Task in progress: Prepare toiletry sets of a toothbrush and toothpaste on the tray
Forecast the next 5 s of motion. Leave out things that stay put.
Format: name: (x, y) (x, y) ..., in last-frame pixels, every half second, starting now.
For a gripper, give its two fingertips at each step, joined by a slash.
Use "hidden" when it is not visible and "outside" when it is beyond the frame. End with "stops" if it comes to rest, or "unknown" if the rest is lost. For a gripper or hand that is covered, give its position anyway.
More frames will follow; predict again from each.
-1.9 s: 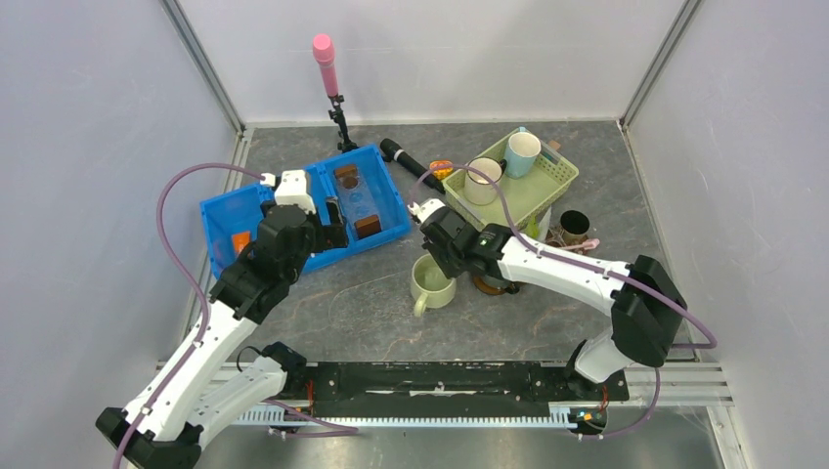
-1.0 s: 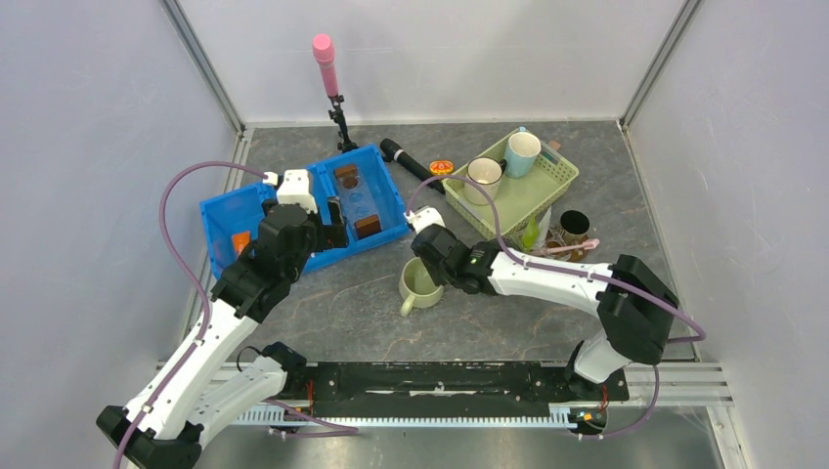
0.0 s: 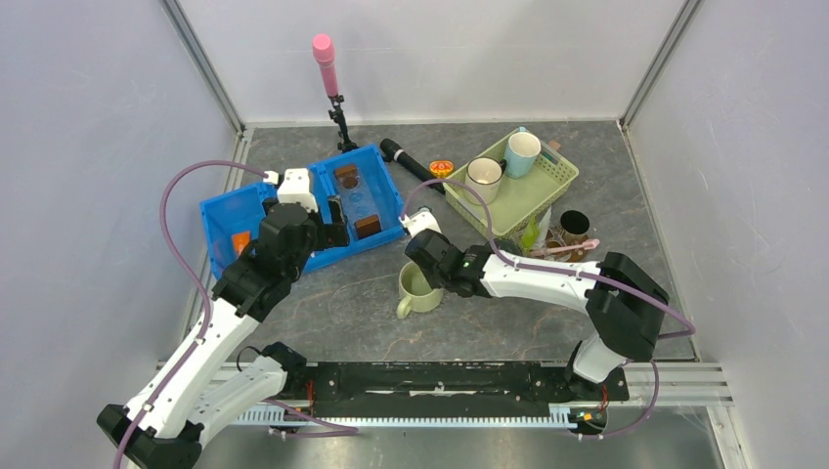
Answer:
robot's left gripper: (304, 218)/(344, 217) (304, 218)/(344, 217) (303, 219)/(343, 217) (254, 219)/(292, 203) (227, 247)/(254, 224) (235, 264)/(257, 243) (250, 264)/(265, 249) (245, 261)/(262, 242) (236, 263)/(262, 246) (243, 258)/(262, 244) (252, 254)/(265, 242)
robot's right gripper: (432, 270)/(437, 267) (421, 269)/(438, 259) (440, 228)/(477, 212) (495, 210)/(534, 196) (504, 215)/(545, 200) (507, 217)/(548, 201) stops

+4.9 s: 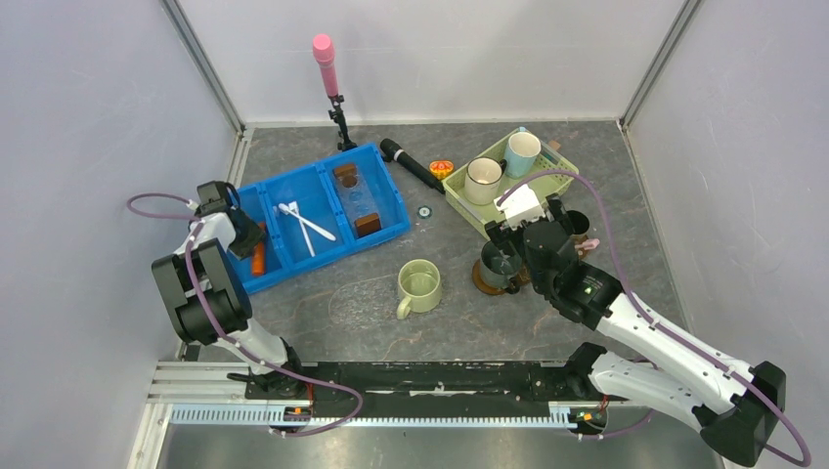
orange toothpaste tube: (258, 249) (259, 247) (256, 245) (260, 216) (328, 188) (401, 202) (405, 203) (410, 203) (414, 211) (424, 239) (426, 257)
robot's left gripper: (253, 253)/(264, 242) (254, 265)/(271, 252) (261, 260)/(267, 256) (253, 227)/(258, 223) (329, 203)/(336, 203) (396, 219)/(402, 223) (402, 215)/(408, 219) (402, 218)/(409, 223) (394, 211)/(418, 231) (353, 207)/(390, 219) (312, 226)/(346, 218)
robot's right gripper: (507, 224)/(546, 206) (506, 224)/(545, 207) (507, 223)/(547, 206) (497, 214)/(538, 193) (461, 200)/(498, 172) (429, 187)/(462, 159) (415, 191)/(438, 173) (412, 188)/(425, 179) (420, 188)/(420, 188) (432, 222)/(432, 222) (429, 240)/(429, 240)

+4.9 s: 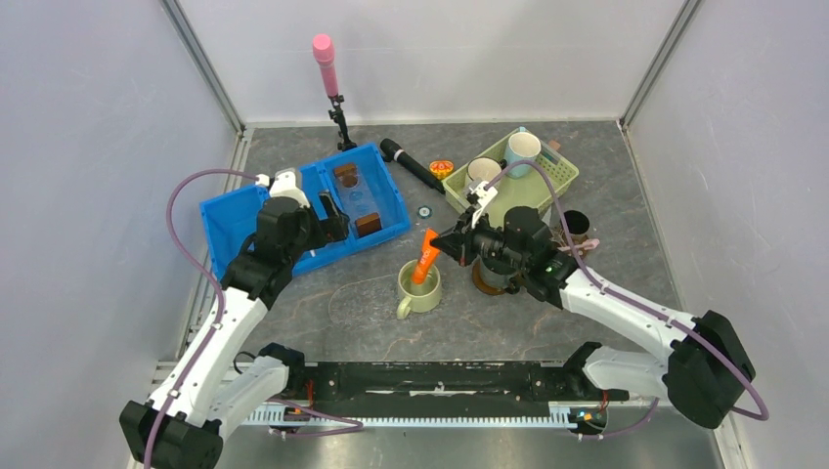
white toothbrush: hidden hidden hidden hidden (307, 223) (307, 223) (307, 223) (309, 221) (324, 201) (339, 181) (386, 192)
robot's left gripper: (312, 226)/(346, 217) (310, 231)/(344, 221) (310, 231)/(344, 221) (310, 232)/(345, 222) (301, 228)/(332, 216) (306, 231)/(322, 218) (312, 237)/(325, 225) (318, 228)/(318, 228) (304, 200)/(304, 200) (331, 189)/(331, 189) (392, 213)/(392, 213)
robot's right gripper: (431, 240)/(431, 240) (424, 250)/(424, 250) (428, 251)/(428, 251) (428, 255)/(442, 245) (437, 222)/(464, 202) (458, 221)/(491, 199) (474, 218)/(513, 196) (479, 219)/(519, 198) (479, 220)/(518, 198) (452, 212)/(487, 184) (425, 207)/(452, 181)

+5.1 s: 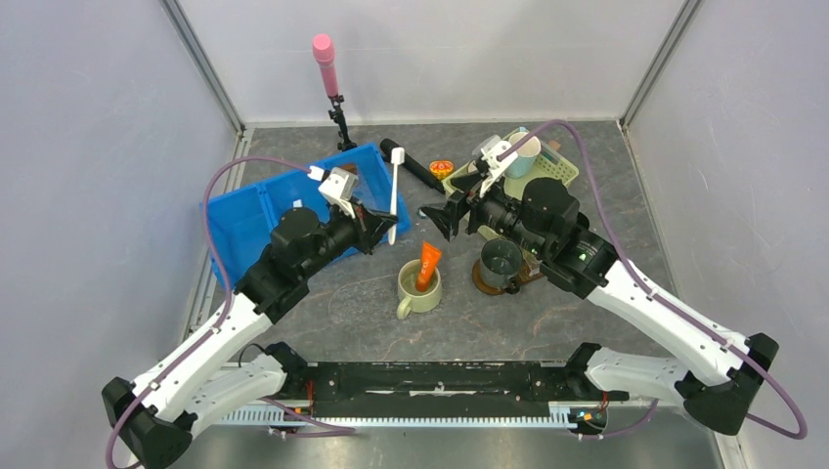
white toothbrush: (395, 196) (410, 198) (417, 210) (422, 225) (427, 239) (422, 248) (421, 253) (420, 256) stops
robot's left gripper: (395, 215)/(395, 215) (411, 219)/(411, 219) (415, 220)/(415, 220) (398, 208)/(424, 227) (356, 203)/(392, 212) (336, 213)/(372, 215) (332, 216)/(368, 217) (330, 219)/(366, 220) stops
robot's right gripper: (423, 205)/(449, 180) (408, 189)/(425, 175) (410, 180)/(413, 178) (413, 179)/(413, 179) (424, 221)/(424, 221) (421, 230)/(421, 230) (420, 235)/(420, 235) (416, 243)/(416, 243) stops

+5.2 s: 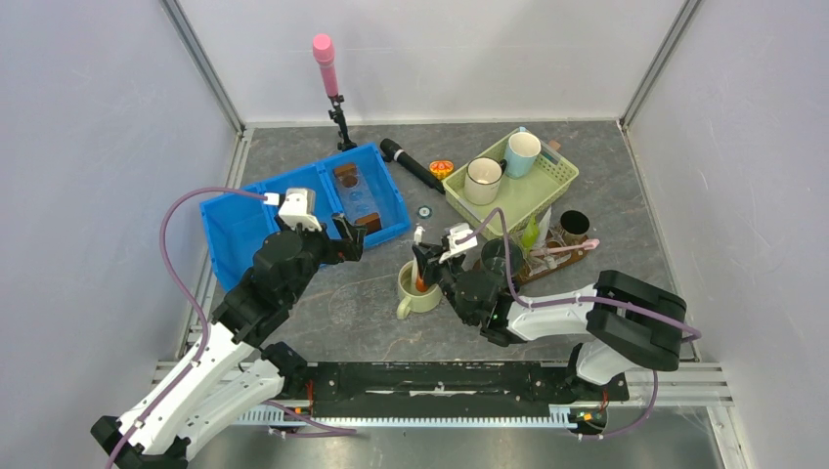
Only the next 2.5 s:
robot's left gripper: (327, 224)/(364, 225) (326, 224)/(363, 225) (325, 223)/(362, 224) (300, 219)/(339, 214) (186, 215)/(238, 202) (135, 254)/(186, 231)
robot's right gripper: (413, 244)/(418, 242) (421, 231)/(436, 225) (419, 238)/(440, 229) (462, 188)/(505, 179) (576, 183)/(628, 192) (609, 201)/(662, 214)

